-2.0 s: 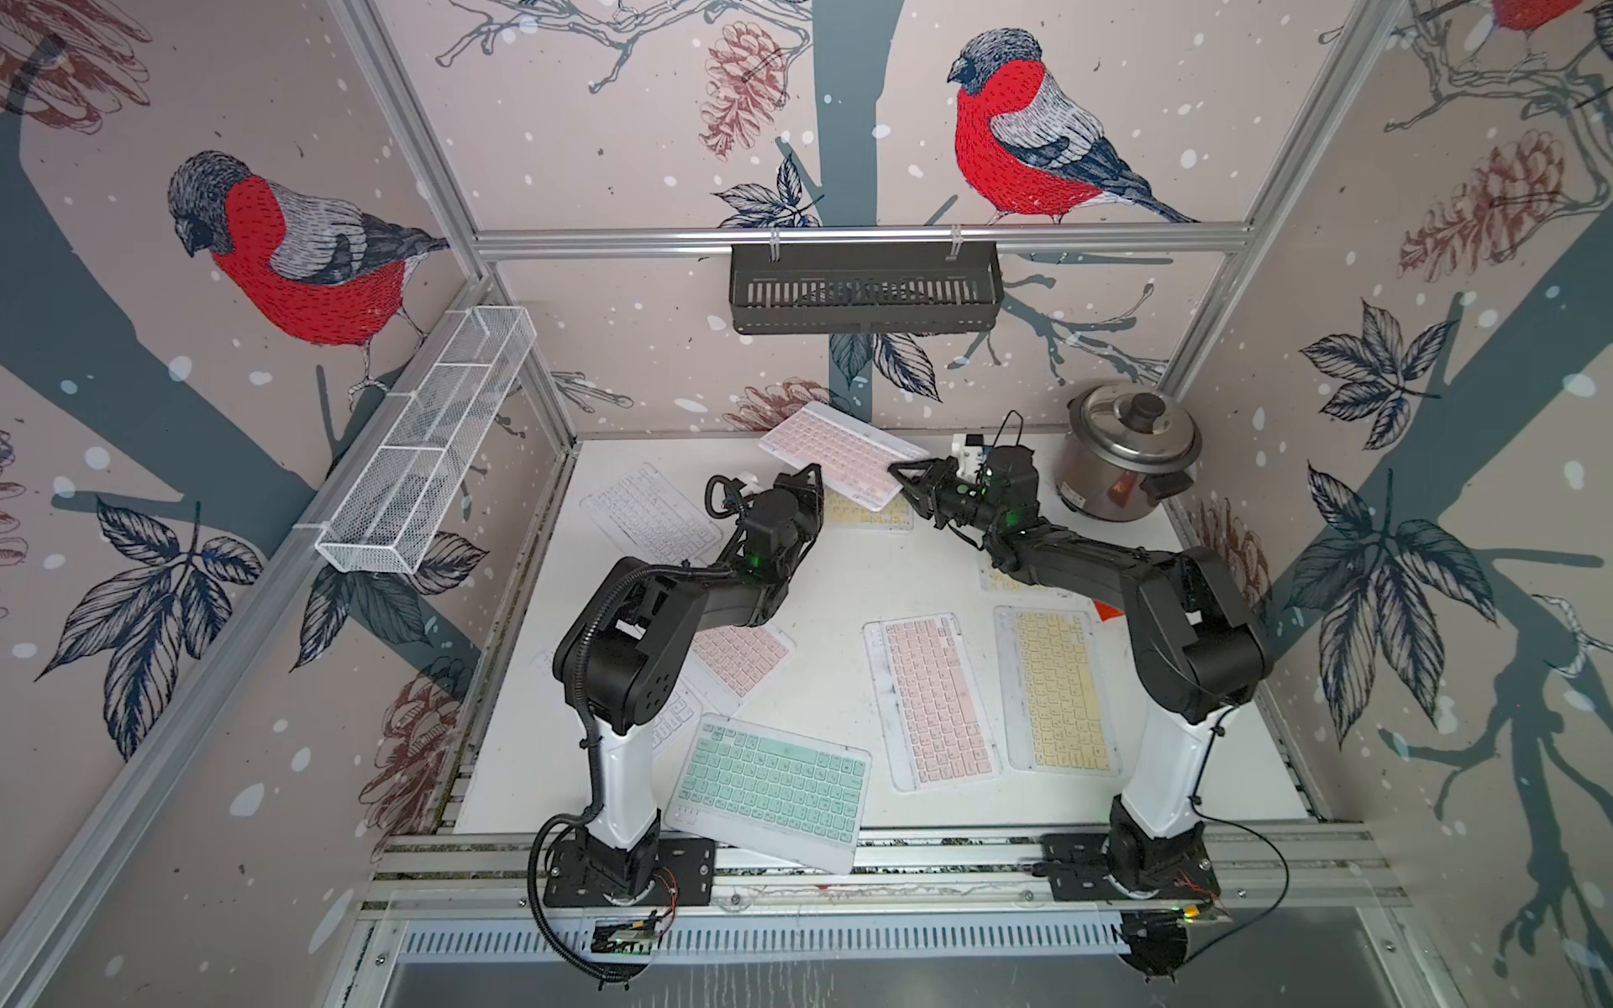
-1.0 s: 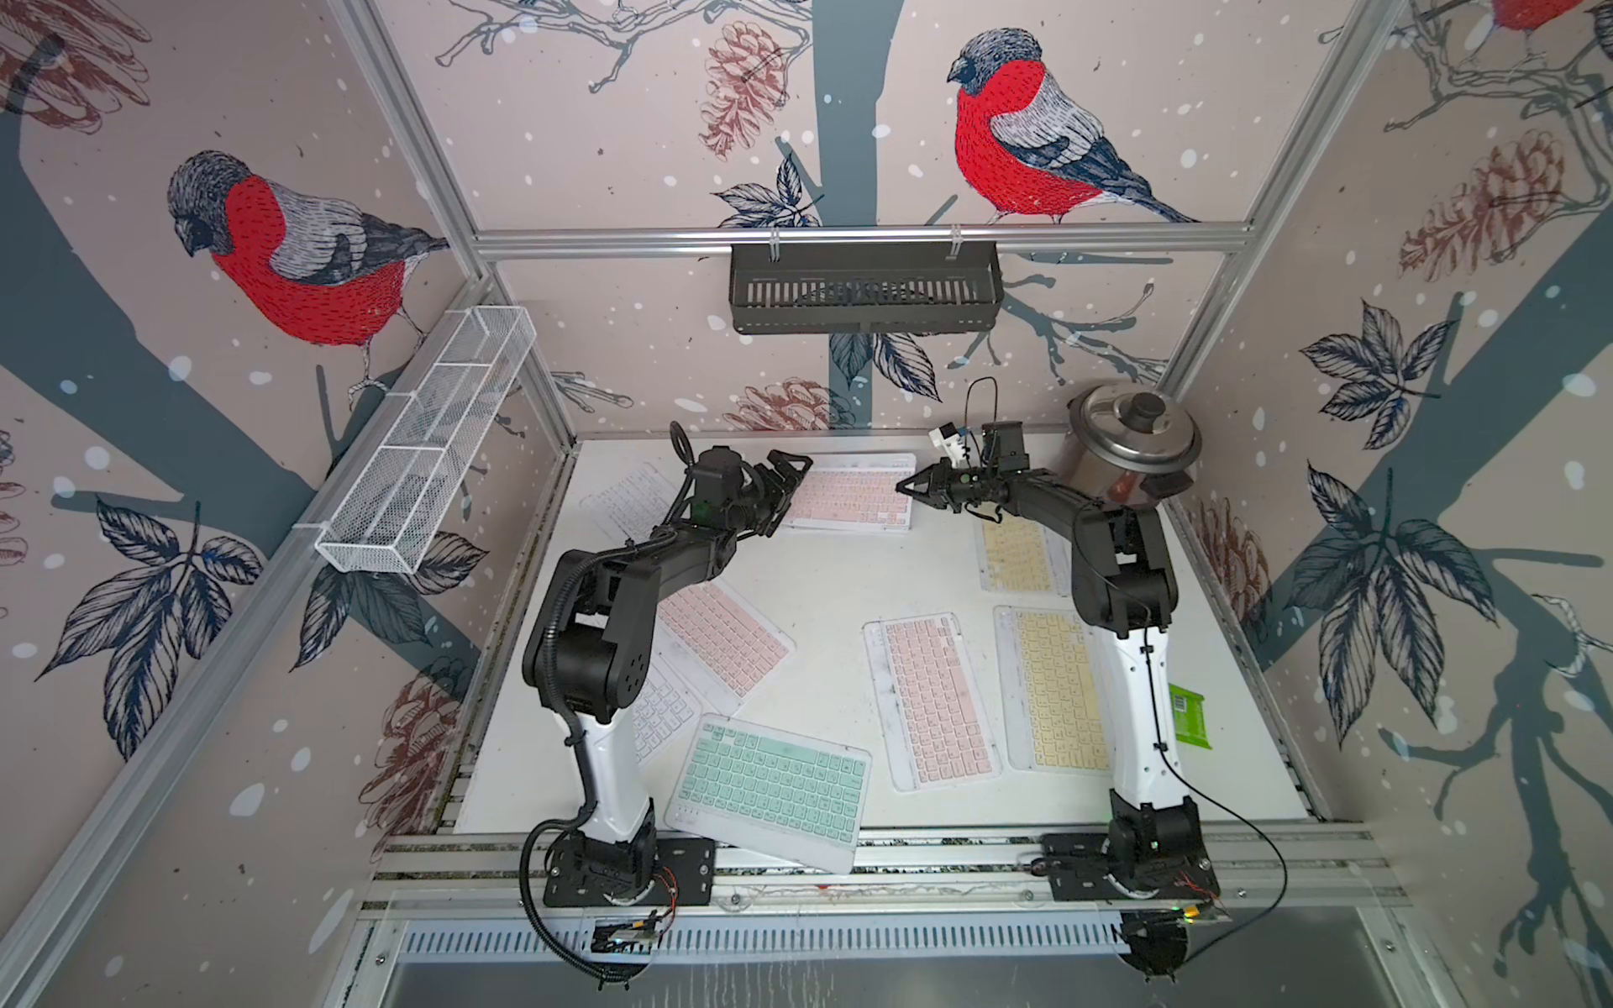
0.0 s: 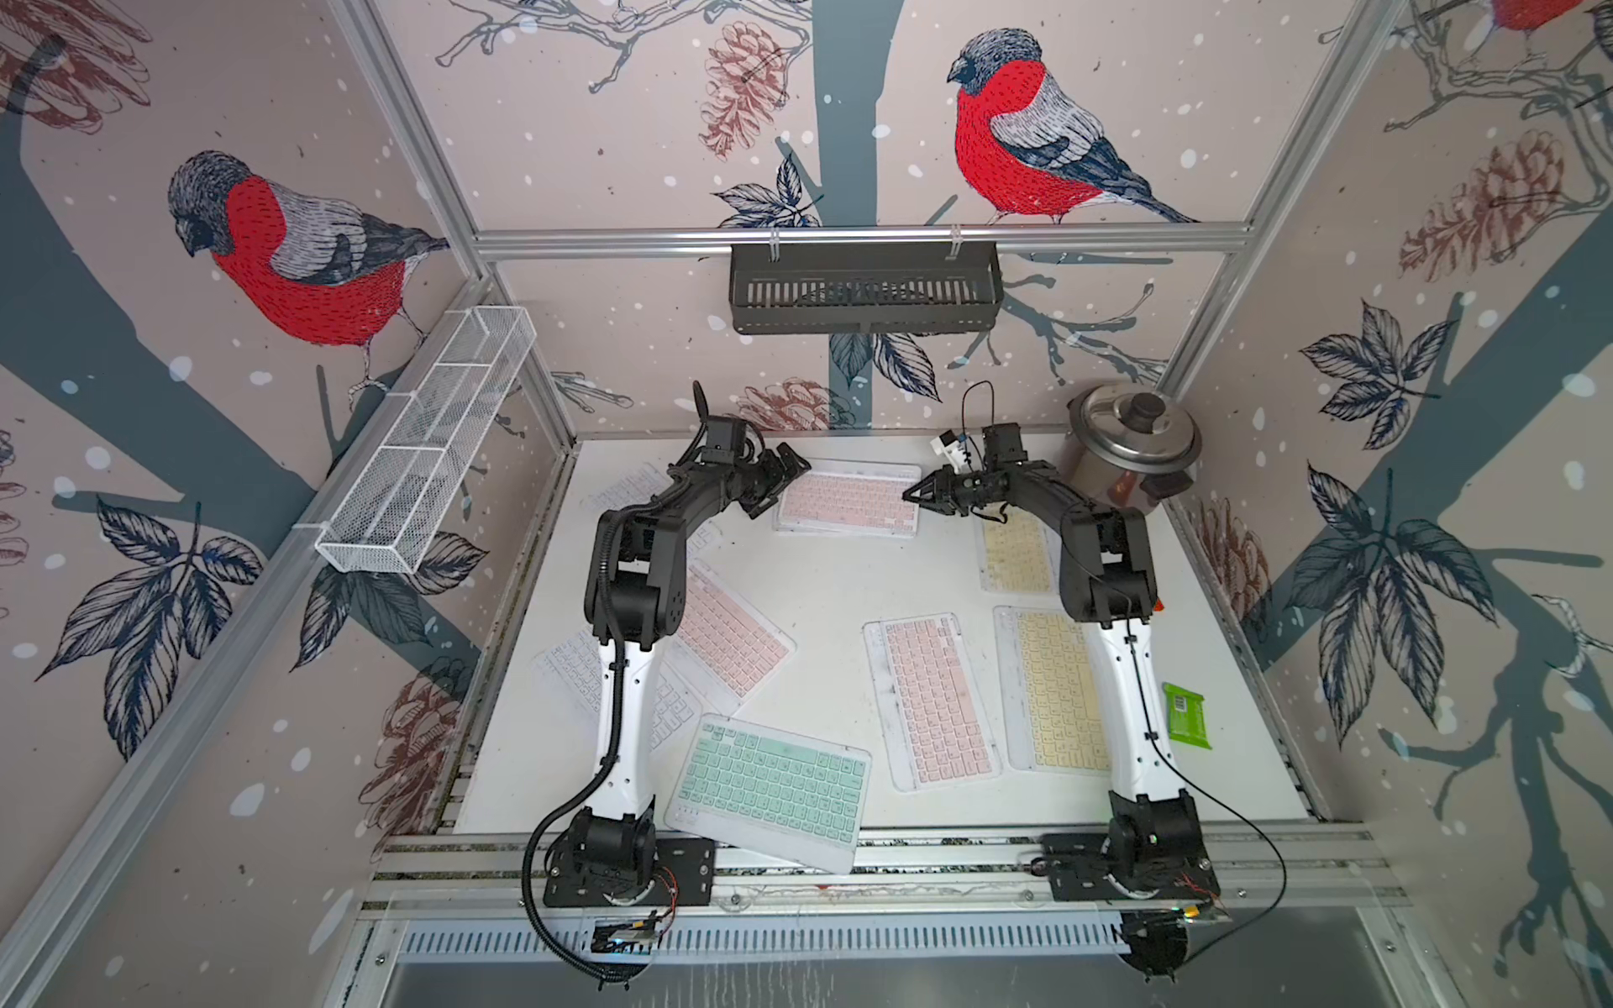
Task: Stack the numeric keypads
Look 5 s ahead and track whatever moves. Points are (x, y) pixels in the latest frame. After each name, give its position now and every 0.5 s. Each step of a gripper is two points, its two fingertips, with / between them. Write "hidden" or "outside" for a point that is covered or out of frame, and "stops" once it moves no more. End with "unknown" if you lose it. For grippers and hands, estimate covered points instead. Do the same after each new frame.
robot's left gripper: (778, 495)/(809, 464) (771, 488)/(805, 461) (778, 490)/(812, 464) (746, 483)/(785, 456) (808, 596)/(846, 567) (807, 600)/(840, 569) (803, 591)/(837, 560) (827, 611)/(861, 581) (859, 624)/(892, 592) (844, 560)/(875, 528) (819, 648)/(856, 615)
robot's right gripper: (904, 495)/(907, 498) (896, 493)/(902, 496) (881, 475)/(909, 481) (905, 464)/(946, 473) (901, 610)/(956, 605) (868, 643)/(924, 626) (899, 579)/(955, 569) (924, 665)/(982, 649) (894, 649)/(944, 652) (904, 620)/(947, 639) (903, 645)/(951, 656)

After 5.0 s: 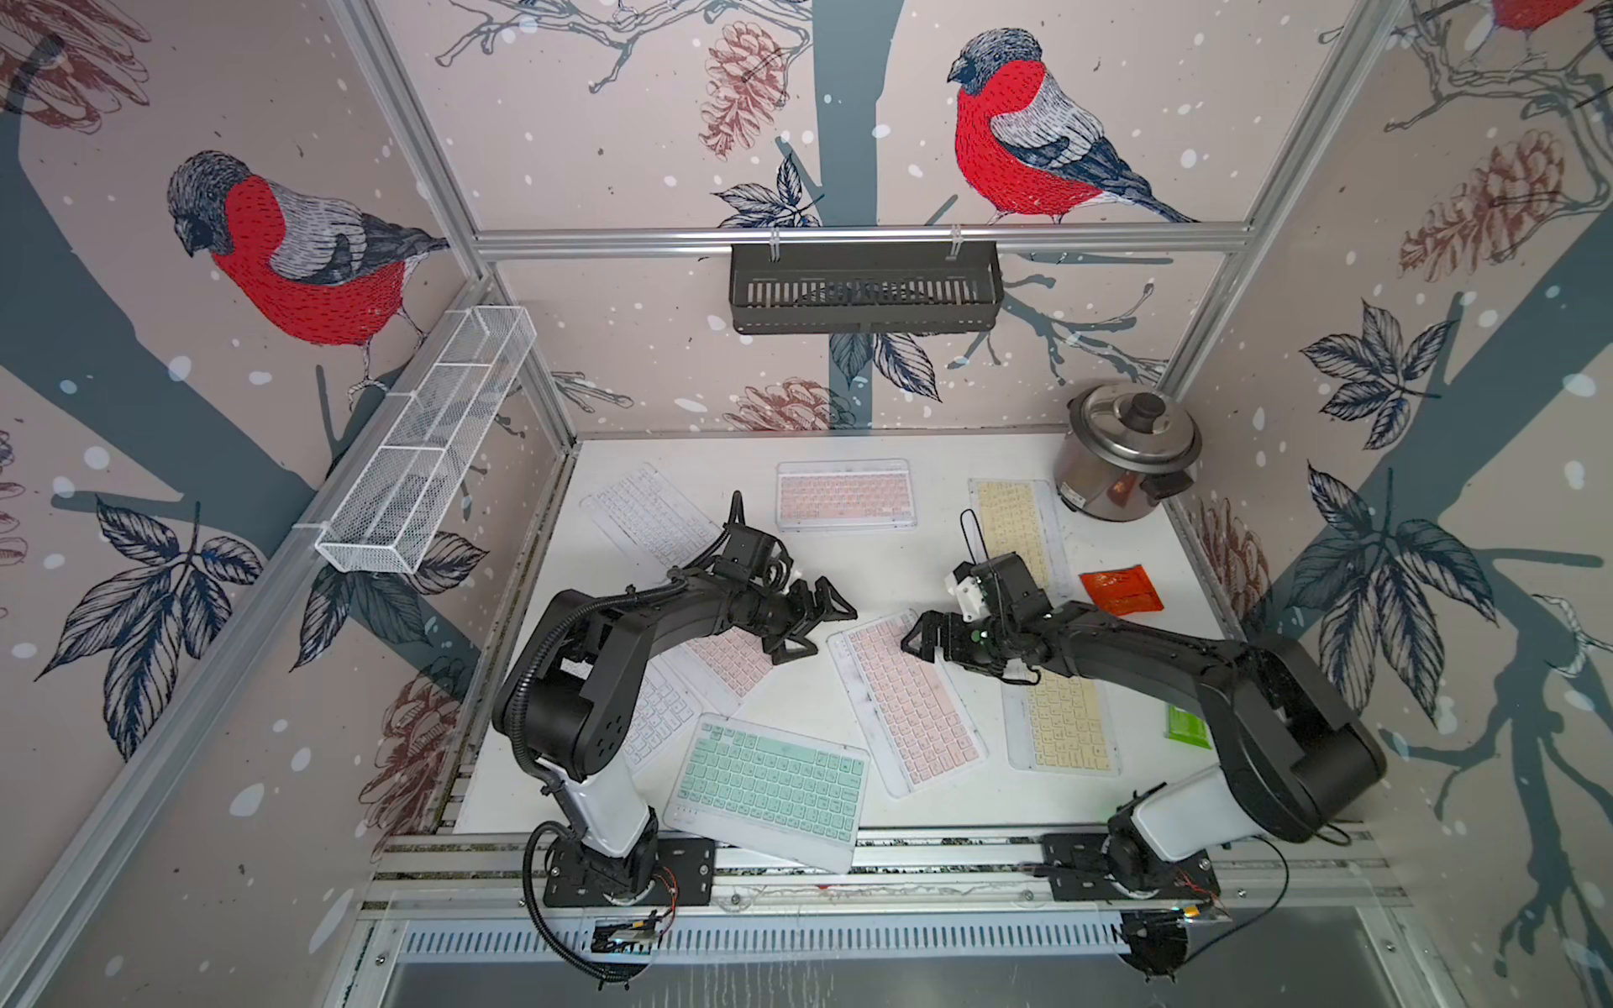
pink keyboard: (907, 701) (909, 695) (892, 654) (883, 630) (885, 630) (887, 626) (892, 616) (899, 596) (898, 586) (890, 589) (883, 591)
robot's left gripper: (820, 648)/(856, 615) (852, 636)/(888, 604) (868, 581)/(903, 552) (818, 576)/(854, 545) (818, 658)/(856, 625) (813, 681)/(852, 647) (835, 668)/(873, 633) (826, 614)/(861, 579) (818, 581)/(855, 552) (810, 576)/(850, 551) (795, 579)/(837, 556)
robot's right gripper: (903, 645)/(951, 656) (907, 635)/(950, 651) (912, 597)/(950, 622) (918, 545)/(960, 563) (892, 539)/(938, 544) (893, 548)/(939, 553) (894, 551)/(940, 556) (920, 576)/(969, 585) (923, 540)/(964, 556) (926, 541)/(970, 554) (914, 549)/(956, 563)

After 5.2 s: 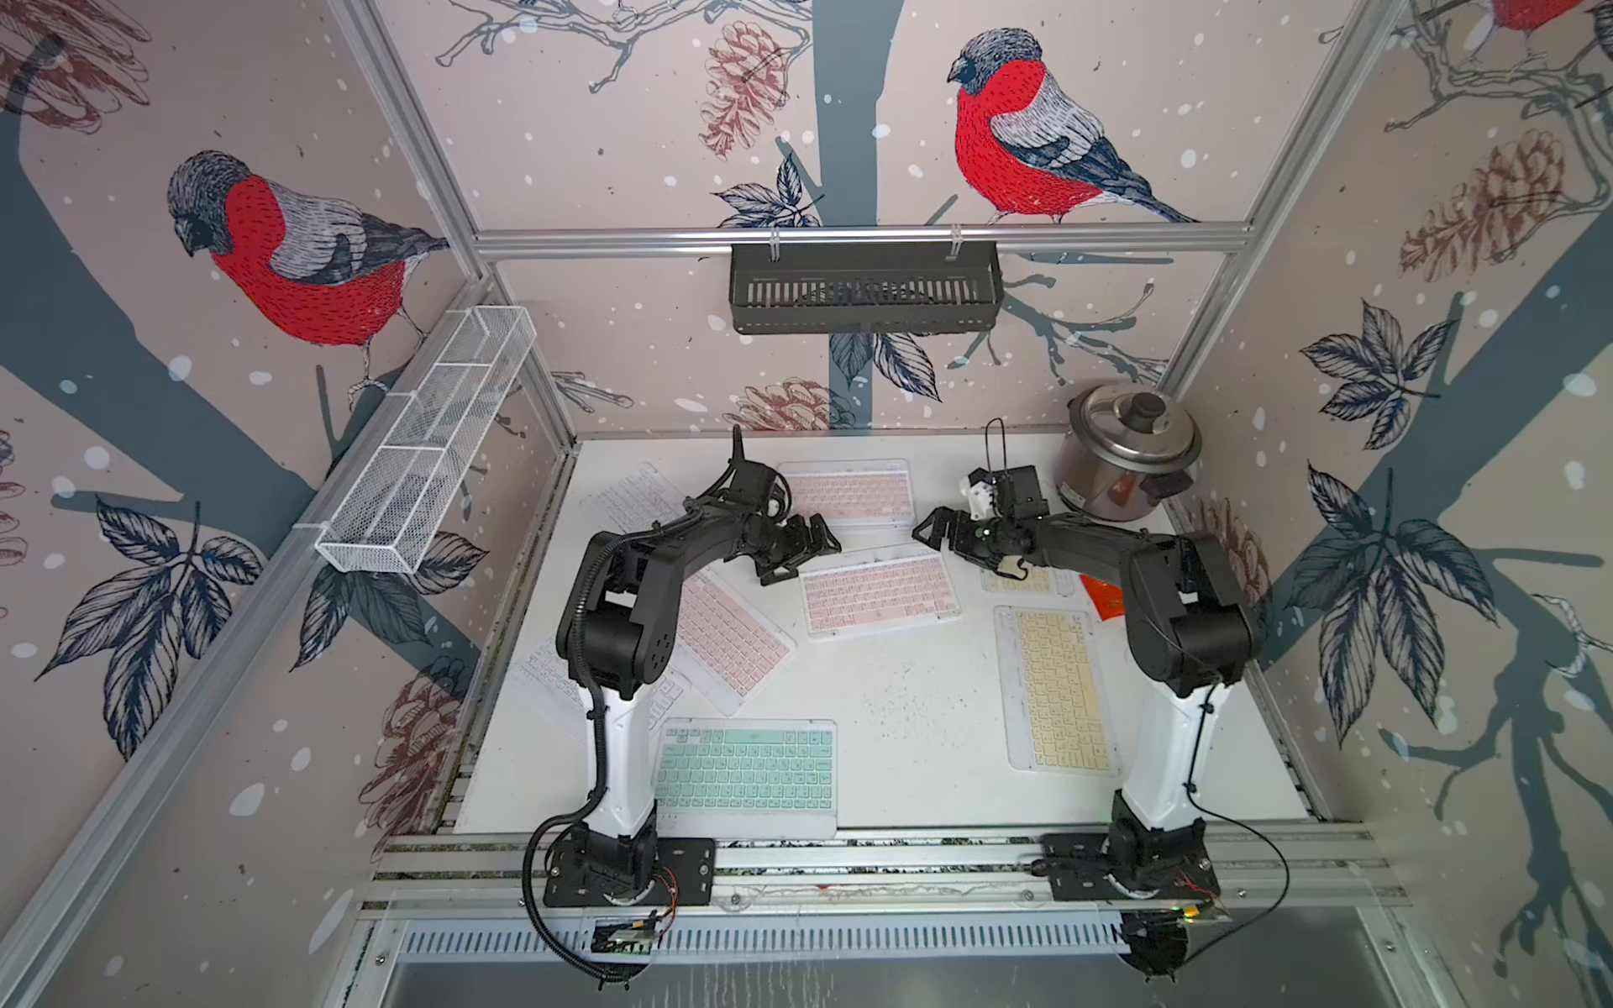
pink keyboard: (880, 592) (877, 592) (875, 590) (875, 587) (876, 584) (876, 582) (874, 581) (873, 577) (878, 566) stops
robot's right gripper: (914, 534)/(954, 549) (908, 535)/(941, 551) (912, 533)/(942, 551) (913, 528)/(940, 546) (917, 524)/(944, 542) (917, 524)/(941, 542) (913, 530)/(938, 546) (915, 517)/(938, 532) (911, 497)/(935, 511) (901, 473)/(921, 487) (903, 456)/(911, 478)

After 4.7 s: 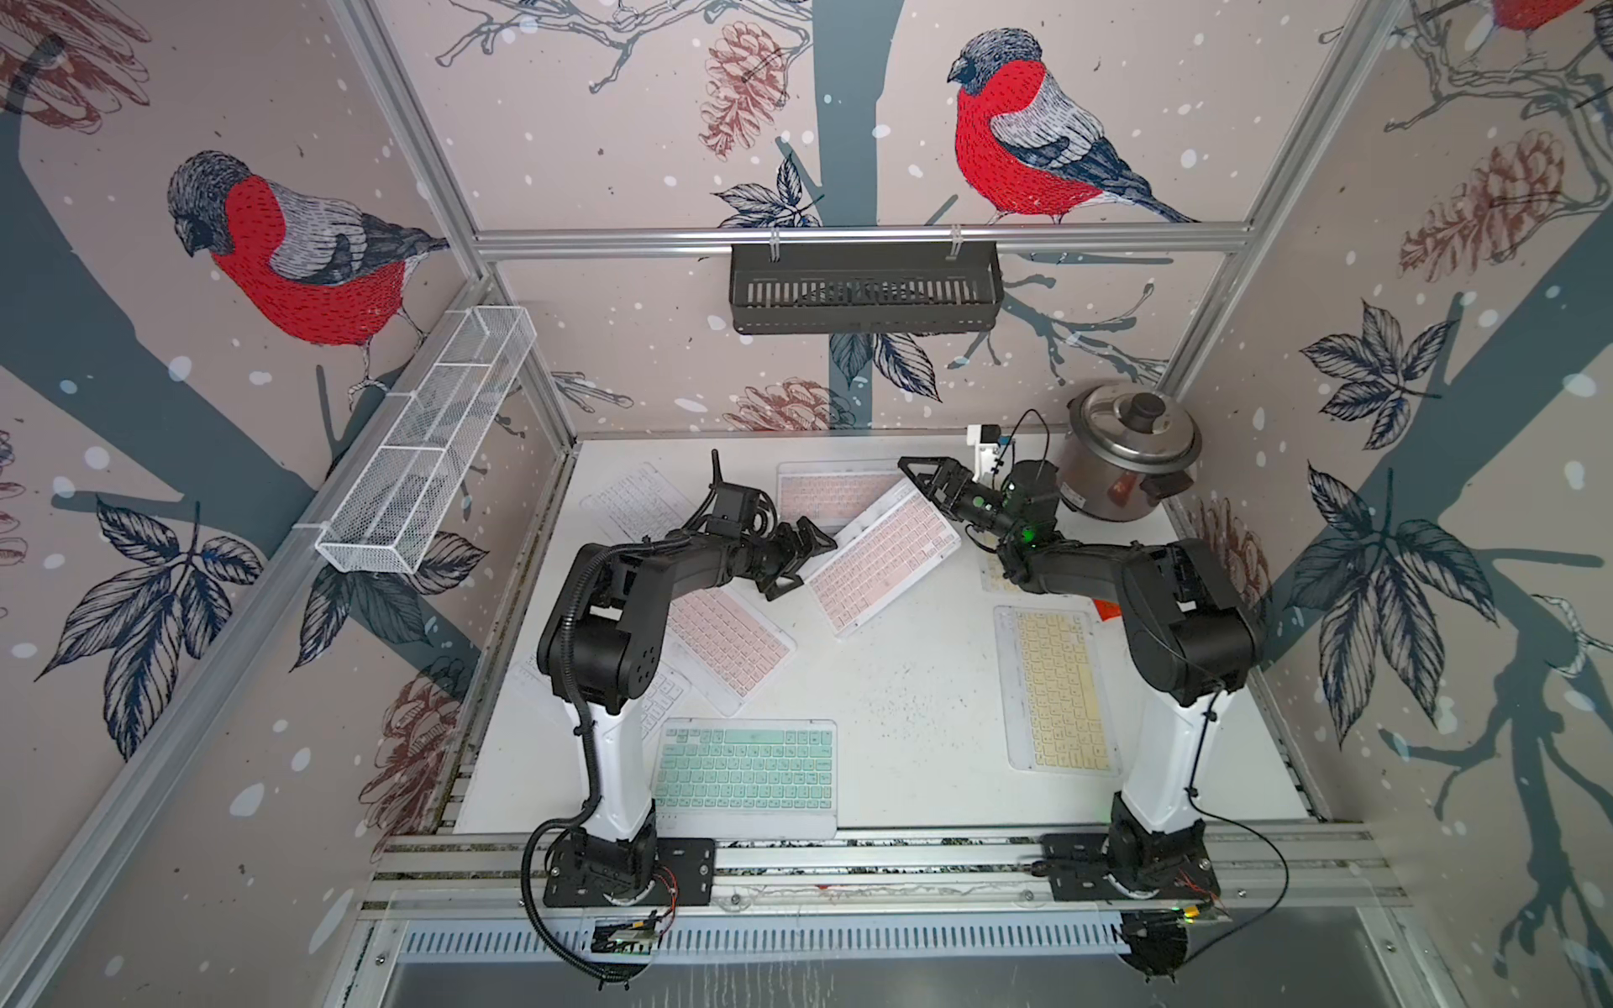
pink keyboard: (882, 557) (880, 571) (878, 585) (871, 590) (865, 590) (862, 592) (859, 595) (859, 594) stops
robot's left gripper: (806, 579)/(837, 546) (808, 581)/(839, 547) (813, 585)/(843, 551) (816, 583)/(844, 548) (817, 582)/(844, 546) (817, 582)/(843, 544) (818, 578)/(844, 540) (817, 574)/(841, 535) (801, 564)/(822, 522) (794, 560)/(813, 518) (792, 556)/(810, 515)
robot's right gripper: (899, 463)/(914, 480) (900, 463)/(901, 491) (897, 480)/(900, 518) (886, 495)/(893, 534) (882, 490)/(882, 534) (885, 498)/(878, 549) (882, 504)/(875, 559) (874, 497)/(869, 552) (855, 465)/(852, 520) (858, 473)/(856, 528) (861, 481)/(859, 536)

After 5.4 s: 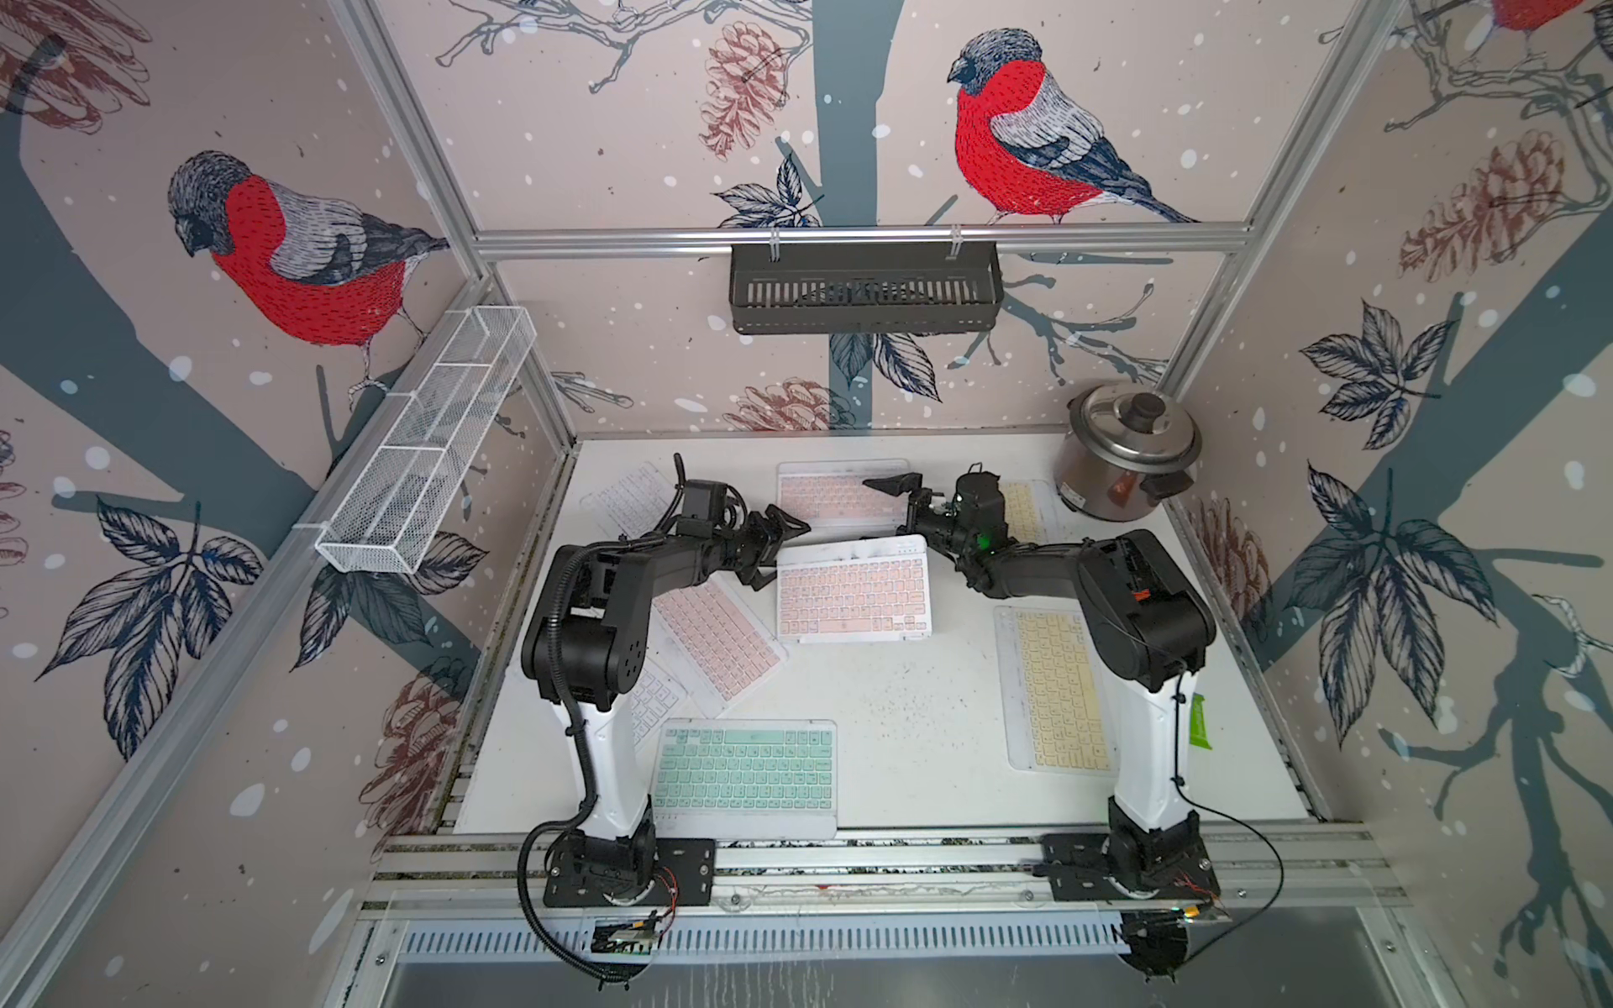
pink keyboard: (852, 590) (847, 624) (848, 627) (850, 624) (857, 612) stops
robot's left gripper: (787, 564)/(808, 527) (775, 582)/(798, 545) (765, 566)/(795, 532) (774, 579)/(808, 549) (784, 583)/(819, 555) stops
robot's right gripper: (865, 482)/(861, 536) (866, 484)/(861, 537) (893, 505)/(907, 552) (902, 614)/(941, 649) (908, 568)/(944, 602) (912, 566)/(942, 598) (917, 561)/(942, 595) (921, 555)/(944, 589) stops

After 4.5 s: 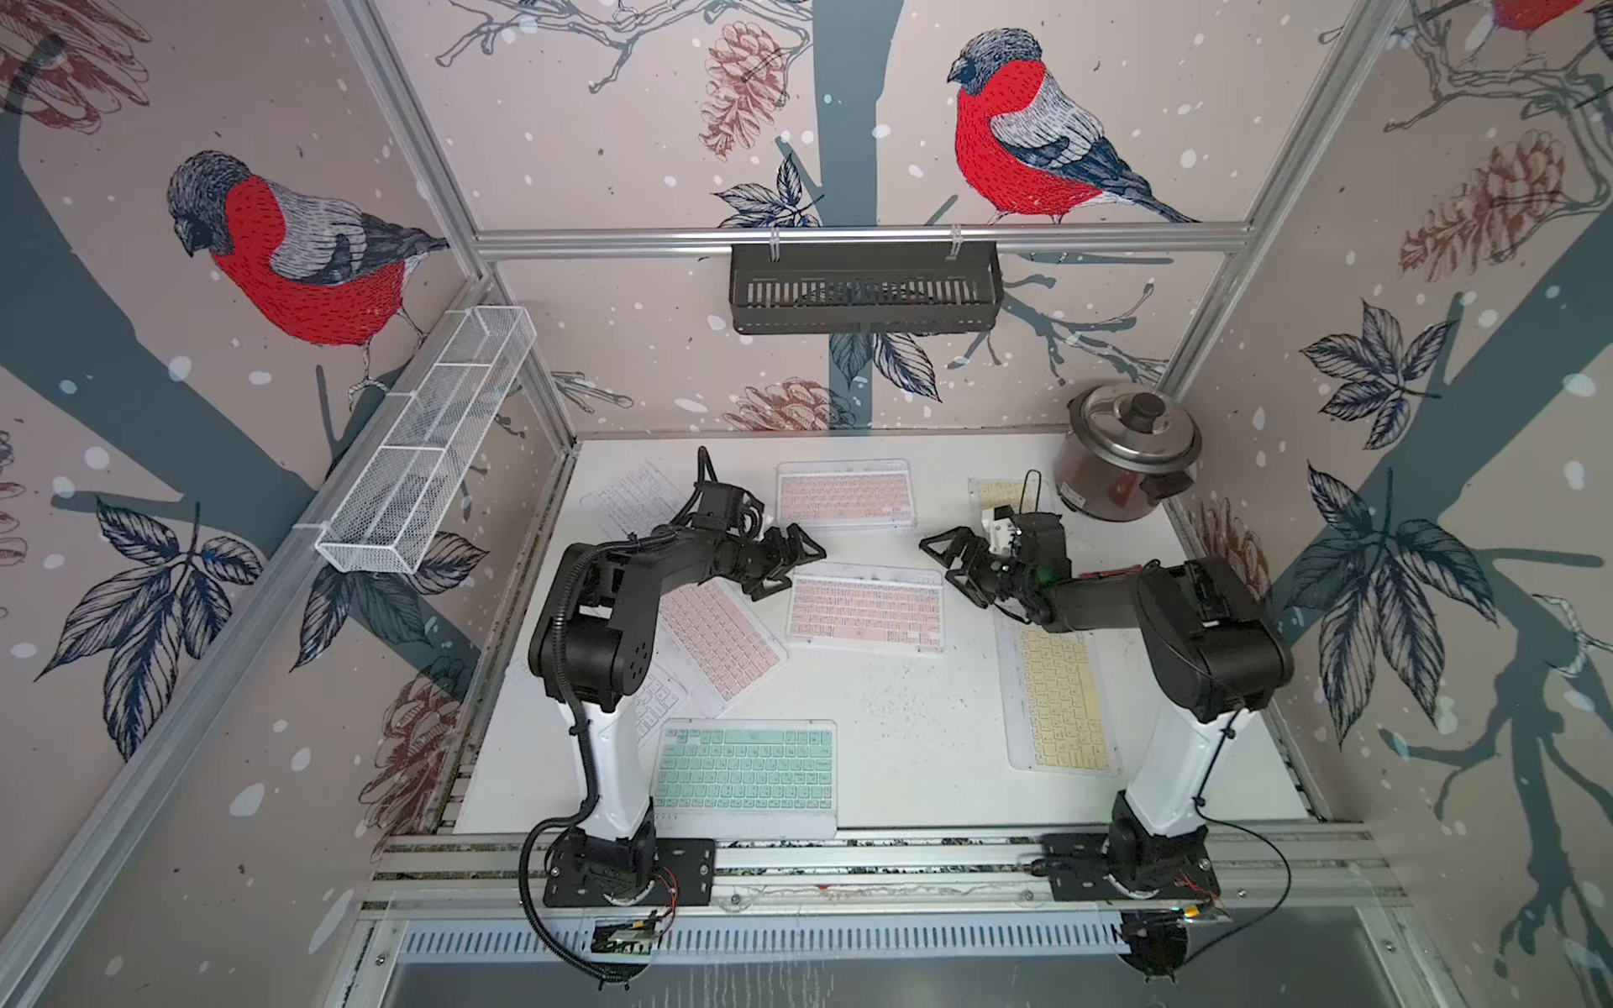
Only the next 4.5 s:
pink keyboard: (867, 610) (867, 610) (867, 589) (867, 572) (866, 562) (862, 563) (857, 574) (856, 591) (857, 609) (857, 606)
robot's left gripper: (790, 584)/(823, 557) (790, 585)/(823, 557) (791, 583)/(823, 554) (795, 580)/(822, 545) (798, 583)/(824, 545) (806, 579)/(831, 541) (808, 576)/(832, 539) (809, 578)/(832, 541) (809, 580)/(832, 542) (801, 547)/(826, 511)
robot's right gripper: (922, 545)/(947, 575) (923, 547)/(943, 579) (921, 524)/(938, 551) (904, 489)/(925, 512) (893, 458)/(908, 485) (884, 472)/(891, 509) (888, 475)/(898, 518) (873, 505)/(900, 542) (885, 560)/(907, 577) (897, 574)/(900, 575)

